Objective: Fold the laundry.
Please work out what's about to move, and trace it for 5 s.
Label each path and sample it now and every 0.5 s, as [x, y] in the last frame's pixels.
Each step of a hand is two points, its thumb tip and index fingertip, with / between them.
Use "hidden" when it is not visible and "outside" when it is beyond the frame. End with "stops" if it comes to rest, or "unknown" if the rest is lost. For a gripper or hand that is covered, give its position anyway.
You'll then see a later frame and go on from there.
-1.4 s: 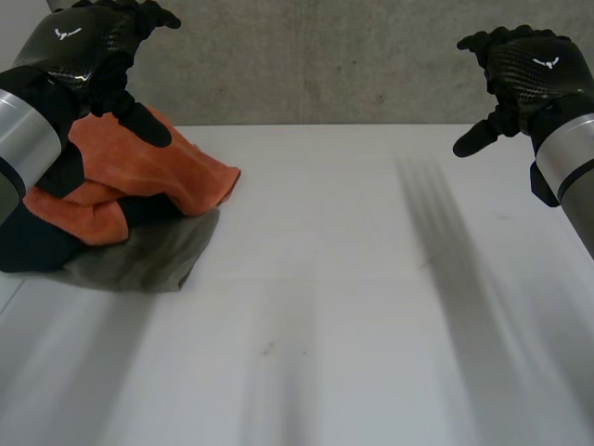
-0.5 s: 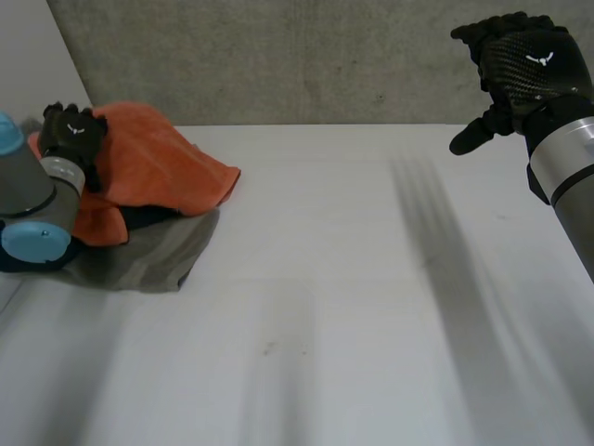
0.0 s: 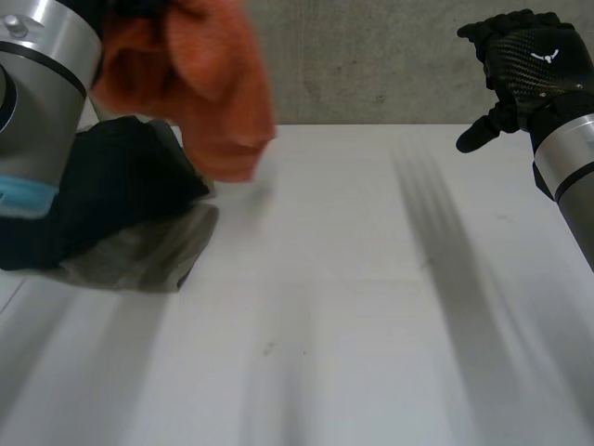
orange towel: [190, 79] [236, 143] [281, 208] [296, 207] [284, 154] [319, 220] [313, 265] [308, 269] [347, 211] [359, 196] [347, 220]
left robot hand: [153, 5]/[167, 0] [203, 85]/[218, 64] [253, 165]/[270, 129] [280, 149]/[295, 106] [259, 64]/[269, 21] [229, 193]/[236, 156] [238, 225]/[251, 169] [243, 262]/[257, 207] [221, 201]/[234, 159] [210, 184]/[224, 145] [210, 214]/[227, 172]
right robot hand: [461, 147]/[460, 33] [435, 188]/[427, 103] [408, 228]/[393, 173] [384, 256]/[368, 200] [396, 230]/[386, 167] [450, 190]/[436, 155] [439, 251]/[417, 213] [434, 269]/[411, 229] [512, 201]/[481, 161] [539, 189]/[505, 141] [518, 225]/[487, 164]

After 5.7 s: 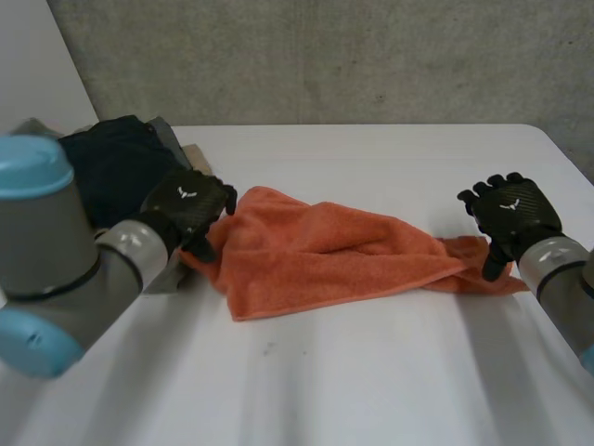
orange towel: [329, 255] [334, 256] [381, 218] [339, 229] [315, 267] [296, 250] [329, 245] [316, 247] [302, 237] [362, 244] [357, 281]
left robot hand: [210, 257]/[231, 210] [213, 326]/[235, 269] [228, 264]/[243, 225] [230, 202]/[244, 172] [227, 167]/[241, 136] [226, 142]/[240, 106] [223, 195]/[243, 158] [229, 183]/[250, 142] [232, 149]/[251, 108] [186, 197]/[200, 160] [200, 207]/[222, 132]
right robot hand: [489, 275]/[461, 196] [484, 307]/[465, 271] [492, 288]/[479, 266] [505, 299]/[476, 231] [458, 306]/[429, 242] [367, 316]/[352, 280] [434, 200]/[426, 178] [461, 209]/[449, 140] [425, 312]/[412, 279] [509, 194]/[493, 180] [494, 194]/[476, 118]

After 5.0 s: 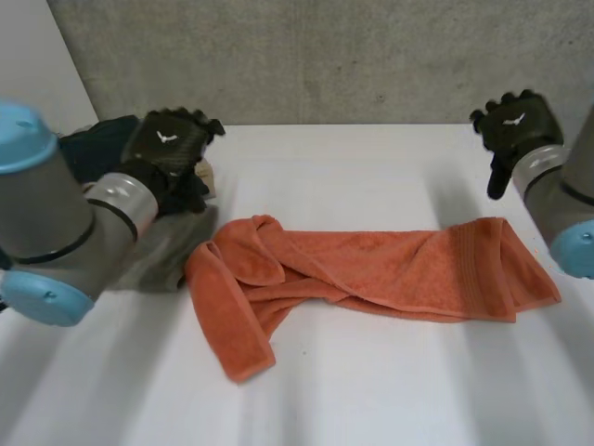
orange towel: [357, 281] [357, 281] [357, 281] [353, 238] [368, 164] [377, 133] [358, 211] [355, 227] [359, 219] [370, 225] [374, 226]
left robot hand: [200, 207]/[222, 132] [221, 223]/[235, 176] [243, 239]/[248, 219] [213, 149]/[221, 125] [194, 93]/[205, 60] [189, 128]/[200, 92] [202, 251]/[216, 206] [203, 272]/[214, 226] [201, 244]/[210, 210] [199, 200]/[208, 180] [202, 200]/[214, 177]
right robot hand: [494, 194]/[476, 118] [466, 239]/[453, 191] [439, 283]/[430, 265] [510, 179]/[499, 162] [537, 119]/[523, 97] [523, 133]/[512, 108] [484, 262]/[470, 243] [477, 289]/[464, 272] [497, 252]/[485, 235] [535, 203]/[523, 187] [540, 200]/[527, 187]

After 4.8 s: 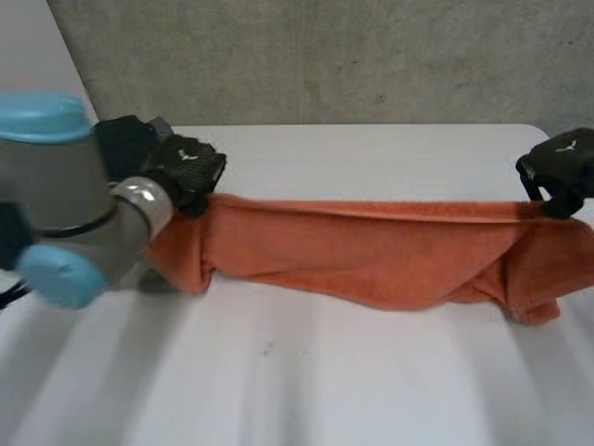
orange towel: [376, 251] [370, 189] [367, 176] [367, 213] [367, 211] [362, 213] [385, 164] [383, 102] [361, 160] [358, 247] [371, 296]
left robot hand: [200, 209]/[212, 188] [205, 188]/[219, 160] [209, 200]/[224, 166] [209, 239]/[226, 202] [208, 229]/[223, 194] [200, 258]/[215, 230] [200, 126]/[217, 99] [180, 95]/[196, 64] [168, 201]/[182, 172] [163, 294]/[180, 269] [153, 346]/[176, 324]
right robot hand: [549, 209]/[536, 197] [526, 188]/[513, 171] [516, 210]/[503, 174] [522, 285]/[510, 226] [488, 282]/[485, 239] [573, 260]/[558, 239] [588, 114]/[584, 91] [592, 85]/[591, 60] [566, 194]/[557, 173] outside outside

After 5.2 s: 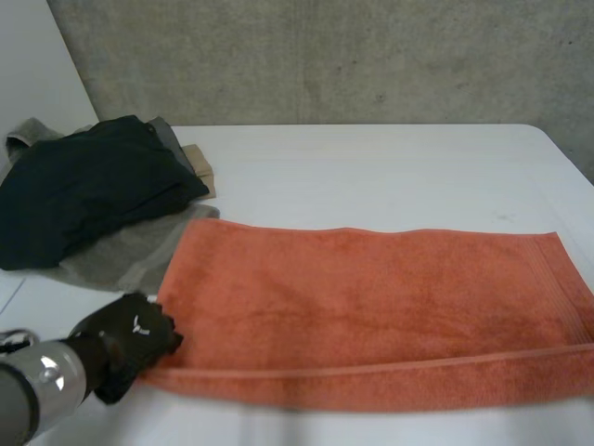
orange towel: [376, 316] [387, 270] [387, 269] [393, 269] [409, 266] [362, 271] [343, 276] [331, 277] [320, 282] [313, 285] [313, 279]
left robot hand: [148, 367]/[175, 346] [200, 233]/[217, 211] [223, 217]/[255, 169] [222, 236]/[258, 170] [213, 232]/[249, 152] [215, 239]/[250, 158] [224, 250]/[260, 169] [249, 276]/[277, 195] [287, 312]/[301, 233] [306, 296]/[340, 212] [346, 255]/[427, 162]
right robot hand: outside [570, 230]/[559, 210] [562, 220]/[548, 186] [589, 265]/[585, 249] [492, 226]/[463, 192] [392, 271]/[359, 210] [387, 281]/[353, 223] [372, 284]/[342, 234] [371, 306]/[349, 239] [373, 325]/[355, 249] [376, 314]/[365, 247]

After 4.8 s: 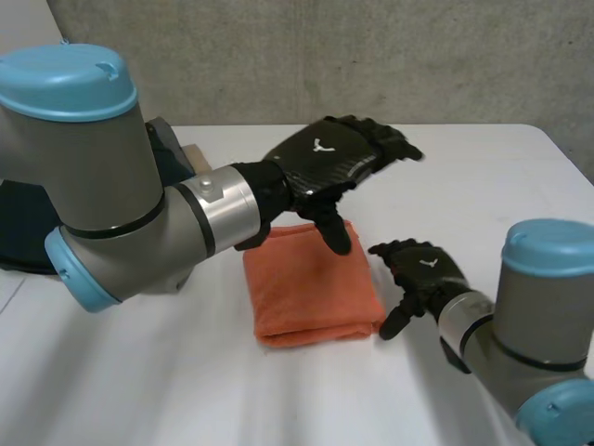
orange towel: [312, 283] [316, 271] [403, 238] [490, 205] [526, 192] [527, 192] [529, 193] [528, 194] [527, 194] [544, 198] [562, 204]
left robot hand: [343, 249]/[420, 156] [350, 263]/[437, 170] [353, 248]/[440, 151] [356, 234]/[443, 132] [356, 233]/[442, 131] [355, 243]/[439, 143] [355, 247]/[439, 146] [358, 250]/[443, 150] [355, 256]/[438, 158] [355, 250]/[440, 148] [358, 243]/[447, 137]
right robot hand: [385, 334]/[371, 251] [363, 282]/[355, 242] outside outside outside [576, 192]/[578, 175] [574, 192]/[578, 175] [562, 191]/[581, 139] [563, 208]/[573, 172] outside outside

